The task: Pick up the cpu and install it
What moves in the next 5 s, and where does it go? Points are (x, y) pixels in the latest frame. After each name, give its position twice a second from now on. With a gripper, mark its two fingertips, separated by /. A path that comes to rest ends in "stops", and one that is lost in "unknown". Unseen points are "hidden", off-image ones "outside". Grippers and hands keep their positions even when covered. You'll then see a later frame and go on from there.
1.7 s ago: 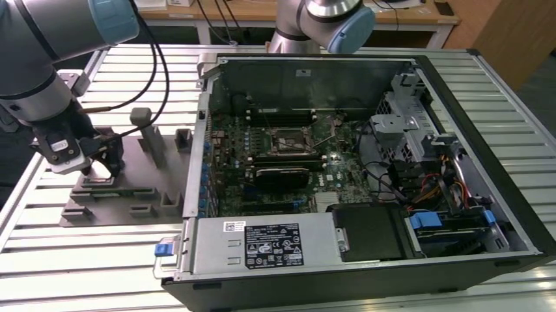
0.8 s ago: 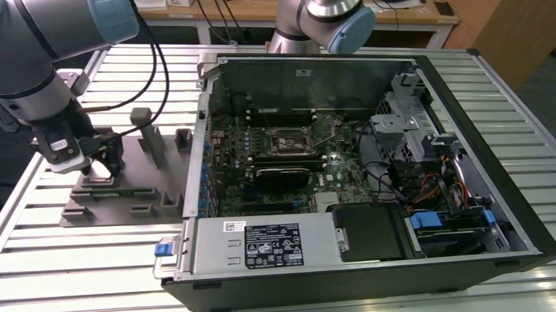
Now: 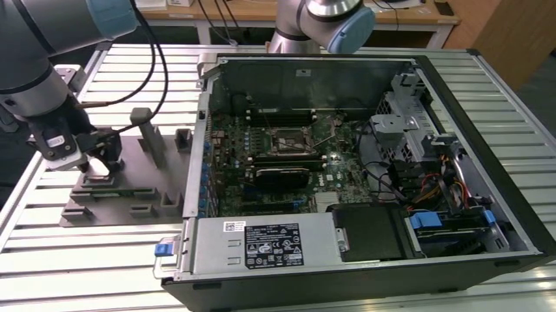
silver square CPU: (98, 169) (96, 166) (93, 163) (91, 160) (88, 156) (85, 152) (83, 148) (80, 144) (77, 140) (74, 136) (70, 133)
gripper: (118, 171)/(95, 171) (117, 169)/(93, 169) (115, 166)/(91, 166) (113, 163)/(88, 163) (110, 160)/(86, 160) (108, 156)/(83, 156) (106, 152)/(80, 152) (103, 149)/(77, 149) (101, 145)/(75, 145) (99, 141)/(72, 141) (96, 137)/(69, 137)

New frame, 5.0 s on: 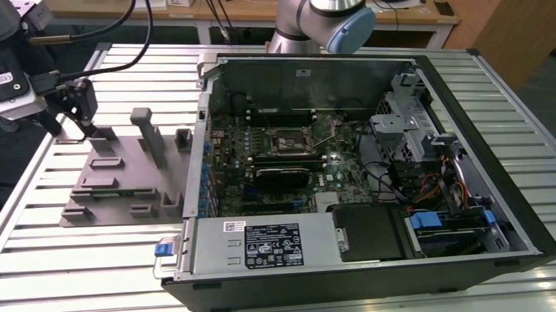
silver square CPU: (70, 133) (67, 128) (64, 124) (61, 120) (58, 116) (55, 112) (52, 108) (49, 105) (46, 101) (44, 96) (41, 92)
gripper: (96, 137)/(69, 137) (93, 133)/(66, 133) (91, 129)/(63, 129) (89, 126)/(60, 126) (87, 122)/(58, 123) (84, 119)/(55, 119) (82, 115)/(53, 116) (80, 112)/(50, 112) (78, 108)/(48, 108) (76, 104)/(45, 104) (73, 100)/(42, 100)

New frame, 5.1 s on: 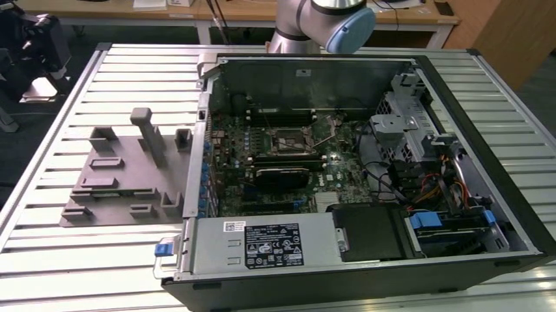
silver square CPU: (40, 91) (37, 87) (35, 83) (33, 81) (38, 81) (44, 81) (49, 81) (55, 81) (64, 81) (72, 81) (79, 80)
gripper: (73, 99)/(42, 99) (70, 95)/(39, 95) (68, 91)/(37, 92) (67, 89)/(35, 90) (69, 89)/(37, 90) (74, 89)/(43, 90) (82, 89)/(50, 90) (89, 89)/(57, 90) (96, 89)/(64, 90) (103, 89)/(71, 90) (110, 89)/(78, 90)

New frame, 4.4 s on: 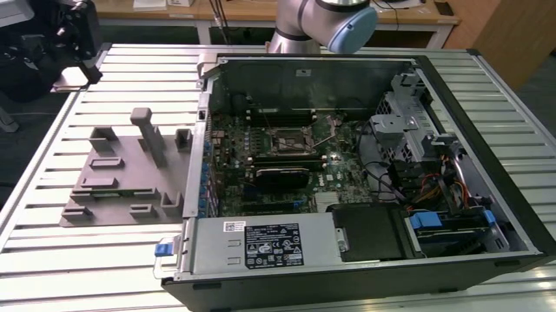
silver square CPU: (70, 81) (78, 80) (85, 80) (92, 80) (101, 80) (109, 80) (118, 80) (127, 80) (136, 80) (145, 80) (153, 80)
gripper: (102, 89)/(70, 90) (108, 89)/(77, 90) (115, 89)/(83, 90) (121, 89)/(90, 90) (129, 89)/(97, 90) (137, 89)/(105, 90) (145, 89)/(114, 90) (154, 89)/(122, 90) (162, 89)/(131, 90) (170, 89)/(139, 90) (177, 89)/(146, 90)

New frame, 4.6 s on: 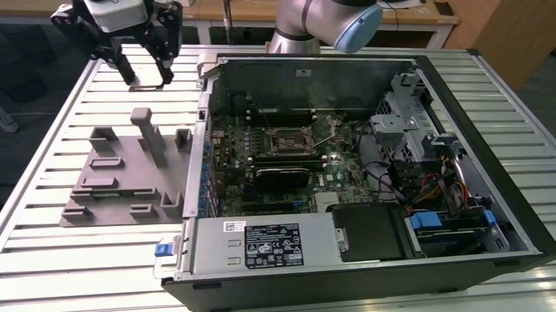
silver square CPU: (147, 80) (155, 80) (162, 80) (170, 80) (177, 80) (184, 80) (191, 80) (197, 80) (204, 80) (213, 80) (223, 80)
gripper: (171, 89)/(140, 90) (179, 89)/(148, 90) (186, 89)/(155, 90) (193, 89)/(162, 90) (200, 90)/(169, 90) (207, 90)/(176, 90) (213, 90)/(183, 90) (219, 90)/(188, 90) (225, 90)/(194, 91) (232, 90)/(202, 91) (243, 90)/(212, 91)

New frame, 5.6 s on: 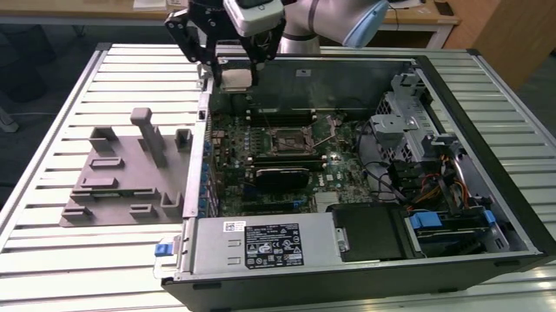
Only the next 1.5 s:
silver square CPU: (235, 81) (245, 81) (254, 82) (261, 82)
gripper: (254, 91)/(224, 91) (263, 92)/(233, 92) (271, 92)/(241, 93) (278, 92)/(248, 93)

